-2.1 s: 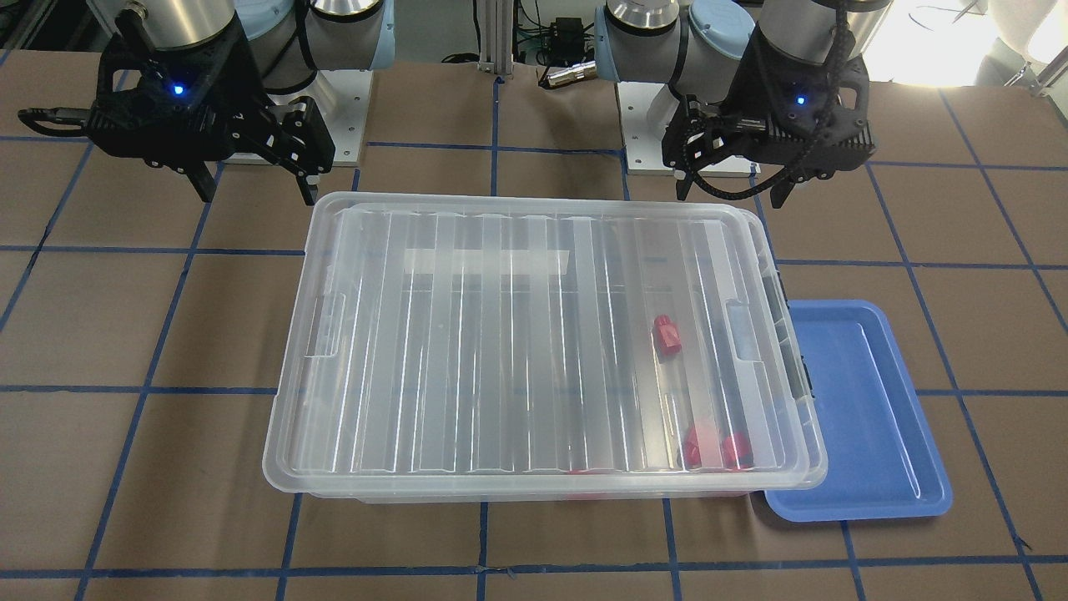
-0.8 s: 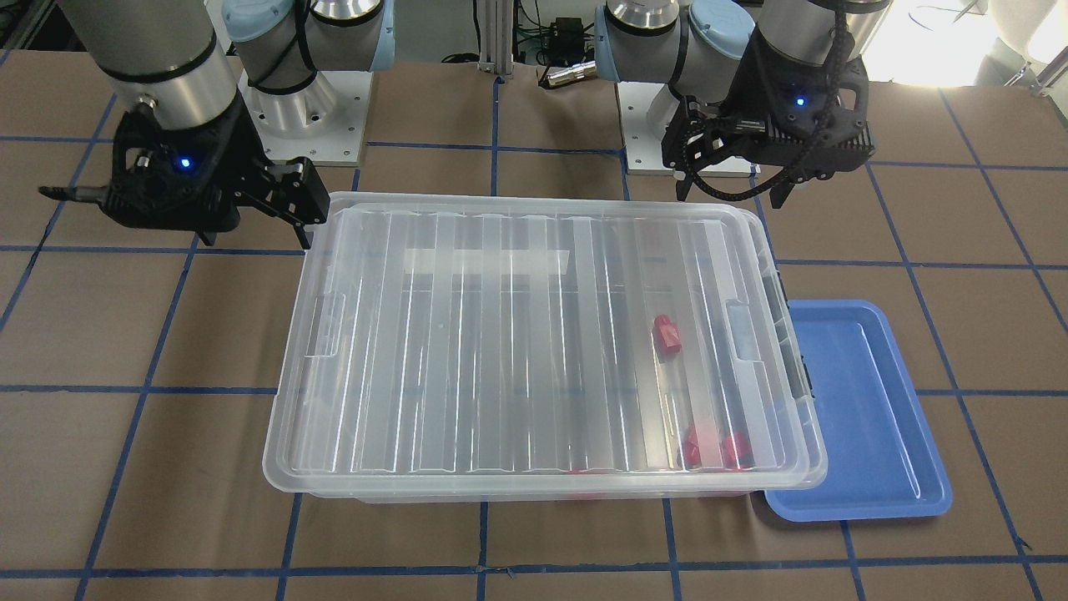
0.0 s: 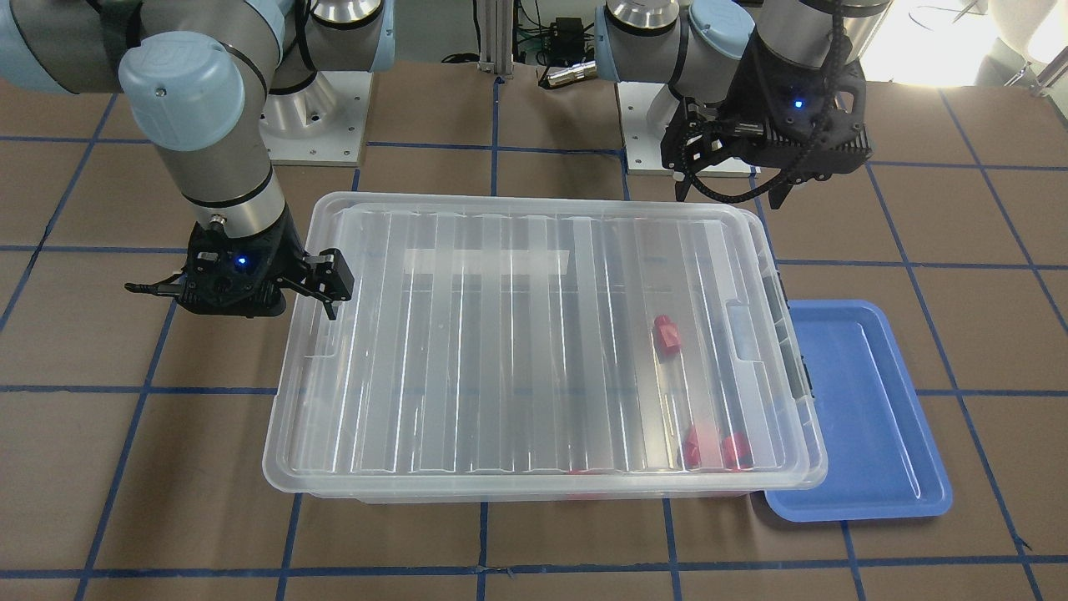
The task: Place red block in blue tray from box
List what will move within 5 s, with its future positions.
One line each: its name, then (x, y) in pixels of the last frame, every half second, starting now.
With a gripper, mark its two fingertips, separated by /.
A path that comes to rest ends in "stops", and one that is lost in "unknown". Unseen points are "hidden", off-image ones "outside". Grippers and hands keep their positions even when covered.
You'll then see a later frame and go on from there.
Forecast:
clear plastic box lid: (539, 337) (504, 338) (470, 339) (438, 339) (410, 338) (382, 337) stops
robot's left gripper: (767, 201)/(682, 194) (767, 200)/(682, 194) (768, 200)/(682, 193) (768, 200)/(682, 193) (768, 214)/(684, 208) (746, 261)/(672, 267) (717, 293)/(658, 314) (710, 301)/(656, 324) (701, 304)/(650, 328) (693, 309)/(644, 332) (687, 316)/(638, 338)
robot's right gripper: (330, 312)/(255, 310) (327, 321)/(254, 317) (267, 329)/(191, 320) (198, 329)/(120, 313) (165, 328)/(87, 309) (144, 322)/(65, 302) (158, 303)/(78, 286) (223, 213)/(138, 201) (301, 203)/(216, 192) stops

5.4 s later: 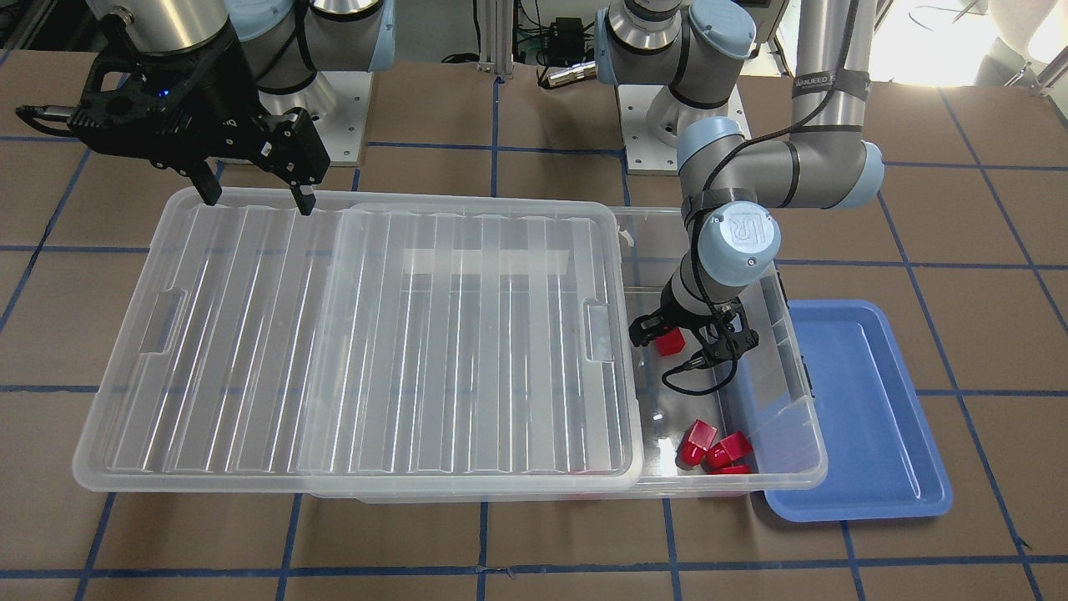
clear plastic box lid: (374, 337) (374, 337) (374, 337) (374, 337) (374, 337) (374, 337) (374, 337) (392, 338) (424, 338) (456, 339) (498, 339)
red block: (669, 341) (669, 342) (685, 336) (709, 325) (754, 302) (798, 320) (843, 338) (852, 351) (838, 360) (823, 370) (816, 374)
robot's left gripper: (689, 318)/(643, 339) (683, 324)/(648, 341) (680, 333)/(661, 341) (707, 315)/(684, 323) (762, 290)/(735, 294) (837, 290)/(810, 290) (871, 325)/(848, 322) (859, 346)/(837, 344) (852, 350)/(830, 348) (872, 354)/(826, 351) (906, 325)/(843, 322)
robot's right gripper: (305, 208)/(219, 199) (306, 208)/(220, 199) (307, 208)/(222, 199) (304, 209)/(218, 200) (207, 220)/(116, 215) (78, 233)/outside (107, 287)/(30, 282) (120, 301)/(47, 297) (141, 302)/(70, 297) (198, 308)/(126, 306) (261, 311)/(191, 307)

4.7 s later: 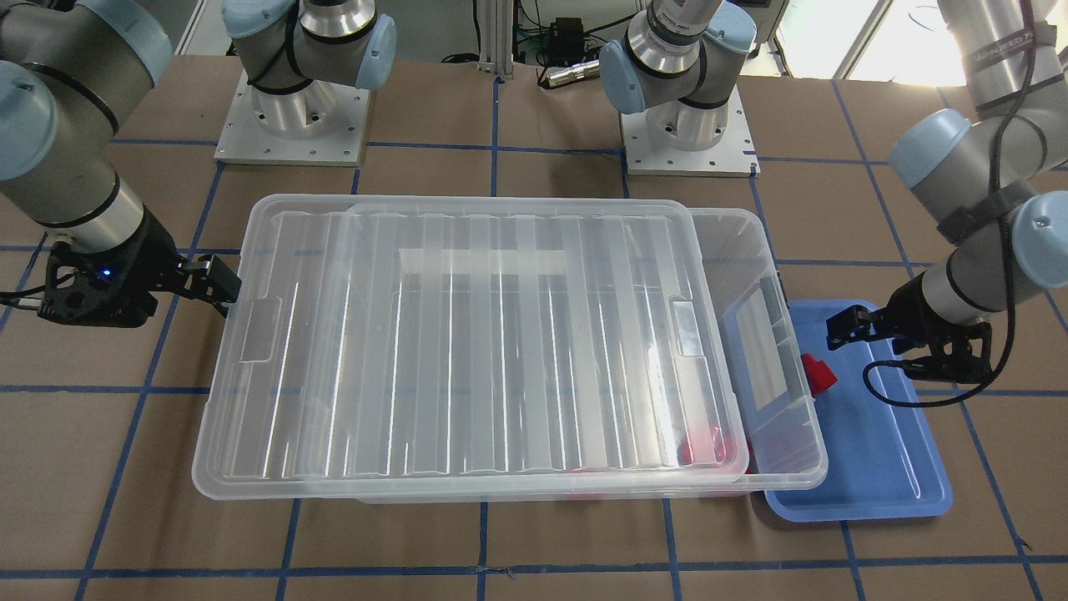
clear plastic box lid: (471, 339) (523, 339) stops
robot's left gripper: (892, 346)/(832, 342) (907, 305)/(839, 303) (870, 275)/(794, 274) (804, 247)/(724, 247) (784, 224)/(703, 221) (775, 215)/(694, 209) (774, 213)/(693, 205) stops
robot's right gripper: (228, 311)/(157, 308) (281, 311)/(211, 307) (265, 305)/(187, 300) (296, 208)/(206, 200) (323, 203)/(234, 197) (322, 219)/(231, 215) stops

